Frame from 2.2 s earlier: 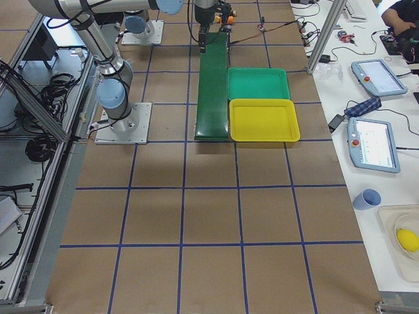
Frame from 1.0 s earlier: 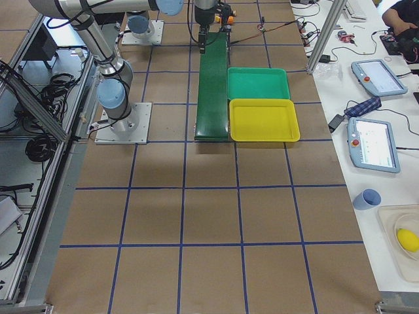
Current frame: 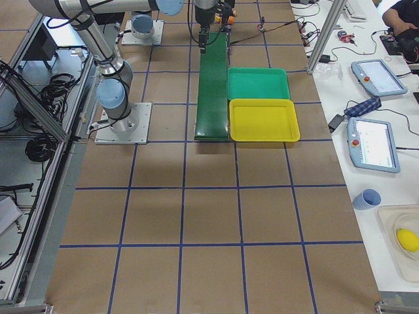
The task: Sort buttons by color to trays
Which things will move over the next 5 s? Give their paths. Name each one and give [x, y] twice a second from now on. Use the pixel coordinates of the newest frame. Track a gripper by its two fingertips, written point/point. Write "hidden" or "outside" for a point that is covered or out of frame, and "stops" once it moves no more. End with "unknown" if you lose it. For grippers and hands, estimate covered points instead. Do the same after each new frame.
plain orange cylinder: [227, 20] [227, 20] [227, 20] [228, 19] [229, 15] [229, 13] [224, 22] [218, 31] [217, 35] [217, 38] [217, 41]
robot's left gripper: [226, 11]/[229, 17] [227, 15]/[229, 21] [226, 18]/[229, 25] [226, 23]/[228, 28] [228, 22]/[229, 26] [229, 13]/[230, 17] [222, 19]/[223, 23] [217, 32]/[218, 36] [217, 36]/[218, 40] [223, 21]/[225, 27] [228, 14]/[230, 19]

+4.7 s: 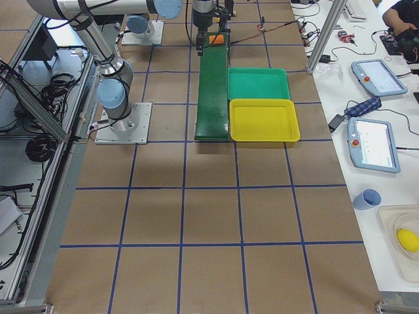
plain orange cylinder: [217, 39] [217, 42] [217, 45] [217, 47] [217, 50] [217, 53] [217, 56] [217, 58] [217, 60] [216, 63] [216, 65]
robot's left gripper: [226, 16]/[228, 22] [229, 16]/[231, 21] [226, 25]/[229, 30] [224, 29]/[227, 35] [226, 30]/[227, 33] [228, 21]/[229, 24] [221, 30]/[222, 33] [219, 38]/[220, 41] [220, 35]/[221, 40] [219, 17]/[221, 25] [212, 11]/[215, 17]

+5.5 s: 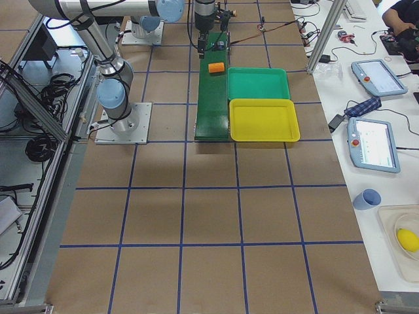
plain orange cylinder: [216, 67] [216, 70] [216, 73] [216, 76] [216, 78] [216, 81] [216, 83] [216, 86] [216, 89] [216, 92] [216, 95]
green push button: [219, 46] [219, 48] [219, 51] [218, 53] [218, 55] [218, 58] [218, 60] [218, 63] [218, 65] [218, 68] [218, 70]
robot's left gripper: [205, 16]/[209, 22] [204, 19]/[209, 25] [206, 23]/[208, 26] [212, 17]/[213, 20] [215, 26]/[215, 28] [216, 31]/[216, 34] [217, 34]/[217, 38] [218, 22]/[218, 30] [210, 6]/[215, 12] [198, 11]/[205, 16] [197, 14]/[204, 19]
robot's right gripper: [205, 45]/[202, 58] [205, 46]/[202, 59] [205, 46]/[202, 59] [206, 46]/[202, 59] [206, 47]/[203, 60] [207, 49]/[203, 61] [206, 51]/[203, 63] [206, 53]/[203, 65] [212, 58]/[209, 70] [221, 63]/[218, 75] [220, 61]/[217, 74]

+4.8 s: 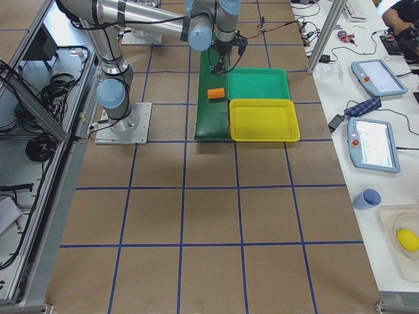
plain orange cylinder: [216, 94] [216, 97] [216, 100] [216, 103] [216, 105] [216, 108] [216, 112] [216, 115] [215, 118] stops
orange cylinder with white print: hidden hidden hidden [209, 8] [215, 15] hidden hidden hidden [215, 35] hidden hidden
green push button: [218, 69] [218, 72] [218, 75] [218, 77] [218, 79] [225, 75] [233, 73] [244, 82] [255, 91] [258, 94] [258, 94]
green push button: hidden hidden hidden hidden hidden hidden [217, 58] [217, 60] [217, 63] [217, 65] [217, 67]
robot's left gripper: [197, 14]/[204, 19] [197, 14]/[203, 20] [199, 17]/[203, 21] [207, 10]/[210, 13] [216, 17]/[217, 21] [215, 26]/[214, 31] [217, 30]/[216, 34] [215, 33]/[215, 37] [217, 30]/[217, 36] [223, 7]/[225, 14] [222, 10]/[227, 15]
robot's right gripper: [221, 63]/[218, 76] [219, 59]/[215, 71] [218, 64]/[214, 74] [218, 68]/[214, 78] [217, 74]/[214, 81] [221, 73]/[220, 78] [237, 72]/[236, 77] [256, 81]/[255, 86] [258, 86]/[257, 92] [256, 80]/[254, 91] [239, 73]/[237, 84]

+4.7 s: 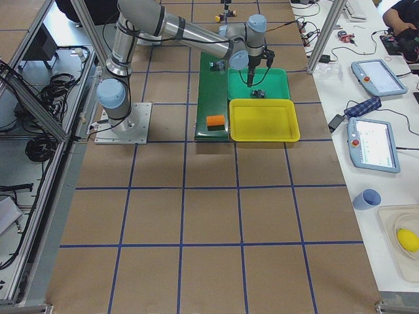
plain orange cylinder: [215, 120] [215, 121] [215, 122] [214, 121] [213, 117] [212, 113] [211, 110] [210, 106] [209, 105] [209, 107] [209, 108]
green push button: [217, 65] [217, 68] [217, 71] [217, 73] [217, 76] [226, 75] [241, 72] [257, 70] [263, 71] [264, 75] [265, 79]
robot's left gripper: [222, 6]/[226, 11] [222, 11]/[227, 16] [221, 14]/[227, 19] [221, 18]/[227, 23] [222, 22]/[225, 24] [224, 18]/[226, 20] [226, 18]/[228, 20] [226, 30]/[226, 32] [223, 35]/[223, 38] [219, 38]/[219, 41] [219, 35]/[220, 40]
robot's right gripper: [252, 76]/[250, 87] [233, 72]/[230, 83] [220, 68]/[217, 79] [217, 65]/[213, 76] [218, 72]/[214, 82] [220, 79]/[219, 83] [232, 73]/[231, 77] [255, 68]/[255, 73] [269, 73]/[269, 77] [268, 78]/[268, 82] [267, 78]/[267, 83]

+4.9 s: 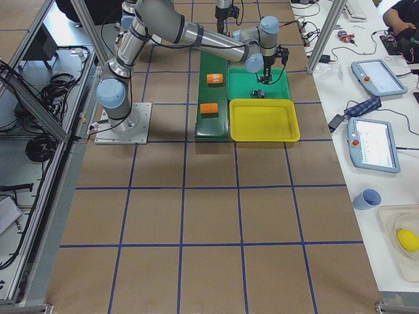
plain orange cylinder: [209, 108] [209, 111] [209, 115] [209, 118] [208, 121] [208, 124] [208, 128] [208, 131] [208, 142] [208, 170] [209, 198]
orange cylinder with white print: [215, 78] [215, 81] [215, 84] [215, 86] [215, 89] [215, 92] [215, 95] [215, 98] [215, 100] [215, 103] [215, 106]
yellow push button: hidden hidden [213, 45] [213, 46] [213, 48] [213, 50] [213, 53] [213, 55] [213, 58] [213, 60] [213, 62]
robot's left gripper: [219, 37]/[219, 41] [226, 19]/[227, 25] [232, 5]/[234, 11] [233, 4]/[235, 9] [231, 10]/[233, 15] [227, 14]/[229, 19] [227, 15]/[227, 18] [225, 12]/[225, 15] [223, 17]/[223, 20] [217, 30]/[218, 33] [216, 31]/[217, 34]
robot's right gripper: [267, 79]/[267, 83] [267, 75]/[266, 83] [267, 68]/[266, 80] [258, 59]/[256, 71] [246, 55]/[245, 67] [237, 53]/[235, 65] [233, 53]/[231, 64] [228, 54]/[225, 65] stops

